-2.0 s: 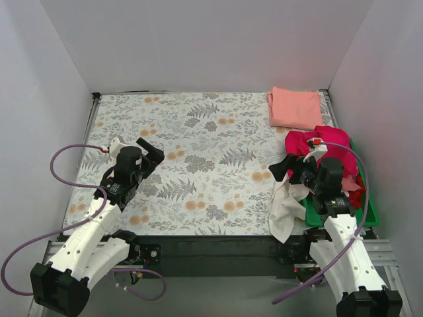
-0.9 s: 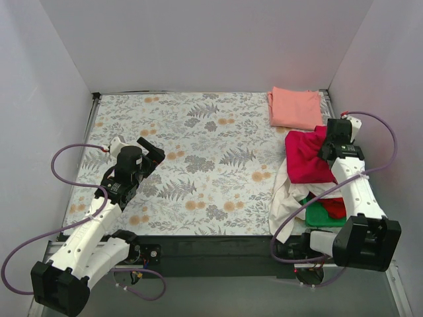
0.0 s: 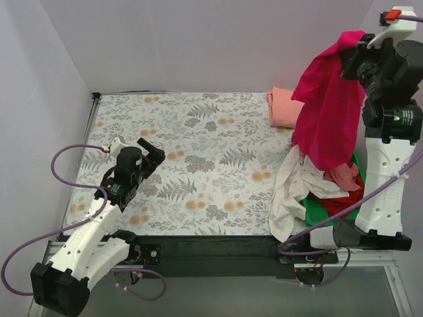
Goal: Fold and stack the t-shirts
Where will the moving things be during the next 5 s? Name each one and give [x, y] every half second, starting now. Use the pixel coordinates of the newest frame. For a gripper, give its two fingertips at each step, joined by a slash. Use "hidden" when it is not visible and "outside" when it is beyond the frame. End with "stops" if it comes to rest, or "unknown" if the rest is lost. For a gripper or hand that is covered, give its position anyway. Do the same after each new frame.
magenta t-shirt: [329, 102] [227, 107] [193, 130] [213, 156] [213, 156] [213, 156] [213, 156] [213, 156] [208, 148] [197, 135] [196, 158]
robot's left gripper: [146, 167]/[162, 151] [152, 172]/[167, 156] [150, 177]/[164, 160] [151, 189]/[166, 171] [150, 188]/[163, 173] [159, 171]/[160, 170] [159, 171]/[159, 170] [158, 172]/[159, 171] [155, 153]/[156, 152] [115, 107]/[116, 106] [52, 100]/[52, 99]
robot's right gripper: [343, 50]/[343, 50] [211, 61]/[211, 61] [234, 105]/[255, 102] [247, 142]/[268, 139] [231, 147]/[249, 139] [215, 124]/[233, 116] [203, 122]/[217, 114] [217, 119]/[217, 119] [228, 96]/[228, 96] [285, 56]/[285, 56] [353, 68]/[353, 68]

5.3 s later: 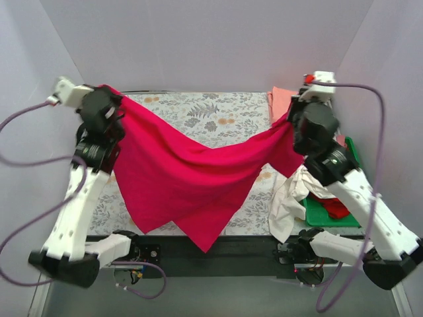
magenta t-shirt: [195, 172] [192, 164] [192, 163] [192, 163] [192, 163] [192, 163] [192, 163] [192, 163] [192, 163] [188, 163] [180, 164]
robot's left gripper: [103, 88]/[103, 86] [117, 125]/[131, 109] [150, 170]/[166, 153] [154, 214]/[173, 198] [149, 221]/[161, 211] [150, 215]/[158, 209] [152, 203]/[156, 199] [150, 207]/[154, 201] [153, 204]/[154, 203] [145, 189]/[146, 188] [109, 172]/[109, 171]
robot's right gripper: [300, 96]/[300, 96] [253, 129]/[273, 128] [262, 149]/[284, 151] [263, 159]/[284, 162] [263, 161]/[284, 164] [263, 162]/[283, 165] [263, 162]/[283, 165] [263, 162]/[283, 165] [263, 163]/[283, 166] [263, 163]/[284, 166] [260, 169]/[280, 170]

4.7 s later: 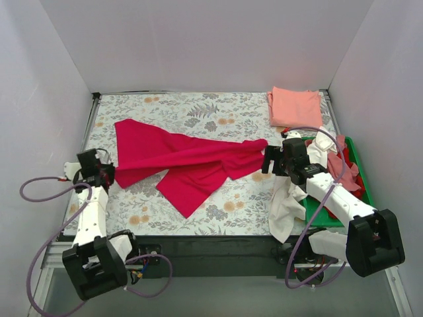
magenta t-shirt: [184, 162] [177, 165] [177, 165] [177, 165] [187, 161] [200, 128] [179, 138] [201, 163] [199, 174] [198, 163] [197, 165]
robot's left gripper: [113, 171]/[113, 170] [113, 169]/[113, 168] [116, 168]/[116, 167] [122, 167]/[123, 166] [129, 125]/[129, 124] [71, 65]/[72, 64] [3, 81]/[4, 80] [63, 74]/[64, 73] [120, 128]/[121, 127] [126, 121]/[127, 120] [124, 125]/[124, 124]
robot's right gripper: [263, 166]/[283, 167] [251, 178]/[268, 176] [251, 178]/[262, 176] [255, 175]/[255, 175] [271, 118]/[271, 118] [317, 66]/[317, 66] [404, 56]/[404, 56] [329, 31]/[329, 31] [268, 93]/[268, 93] [259, 95]/[259, 95] [266, 107]/[266, 107]

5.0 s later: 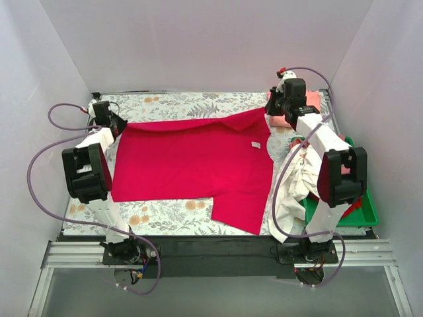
magenta t-shirt: [197, 166] [197, 170] [197, 170] [197, 170] [197, 170] [196, 163] [194, 153] stops
robot's left gripper: [124, 125]/[124, 124] [121, 135]/[122, 134] [112, 156]/[124, 141] [117, 151]/[129, 134] [128, 156]/[140, 139] [127, 142]/[139, 126] [125, 139]/[137, 123] [116, 180]/[126, 159] [118, 186]/[123, 169] [121, 174]/[121, 172] [120, 173]/[120, 172]
robot's right gripper: [266, 107]/[266, 107] [271, 132]/[271, 132] [267, 153]/[276, 154] [246, 151]/[259, 148] [233, 148]/[246, 145] [242, 130]/[254, 130] [242, 118]/[258, 118] [252, 158]/[269, 158] [255, 160]/[273, 160] [256, 164]/[273, 164] [233, 187]/[250, 179]

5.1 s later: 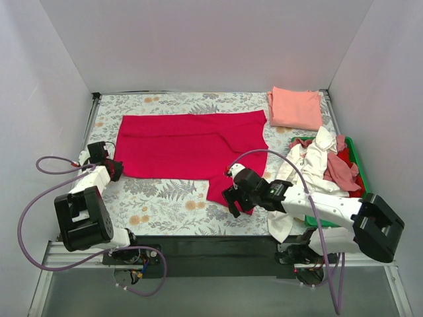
magenta t-shirt: [194, 153] [194, 152] [193, 149] [192, 141] [192, 137] stops
robot's left gripper: [120, 172]/[121, 171] [123, 175]/[123, 174] [122, 172]/[123, 171] [120, 157]/[120, 156] [122, 150]/[123, 149] [124, 139]/[124, 138] [118, 143]/[126, 127] [132, 141]/[141, 125] [135, 144]/[144, 127] [135, 144]/[145, 127] [139, 136]/[149, 120]
robot's right gripper: [230, 210]/[245, 199] [238, 204]/[239, 203] [244, 184]/[244, 184] [244, 143]/[244, 143] [243, 120]/[243, 120] [243, 116]/[243, 116] [236, 113]/[254, 107] [219, 127]/[234, 123] [214, 136]/[229, 133] [203, 115]/[217, 114] [227, 133]/[243, 136]

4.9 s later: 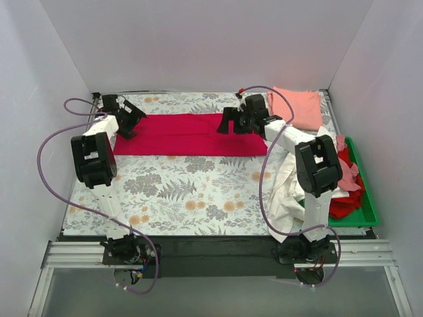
magenta t-shirt: [191, 135] [194, 139] [201, 157] [204, 166] [205, 166] [213, 160] [220, 155] [225, 151] [225, 151] [221, 155] [217, 158]
robot's left gripper: [137, 134]/[147, 118] [148, 152]/[159, 136] [196, 205]/[214, 195] [198, 203]/[219, 195] [166, 214]/[188, 204] [166, 212]/[188, 201] [175, 215]/[195, 205] [193, 211]/[205, 206] [205, 211]/[205, 211] [191, 219]/[192, 218] [188, 220]/[189, 220]
robot's right gripper: [218, 130]/[234, 130] [227, 126]/[242, 129] [209, 111]/[223, 112] [196, 115]/[211, 114] [202, 140]/[221, 136] [207, 152]/[226, 148] [220, 137]/[238, 132] [228, 138]/[247, 133] [249, 173]/[269, 172] [239, 206]/[256, 199] [236, 228]/[250, 219]

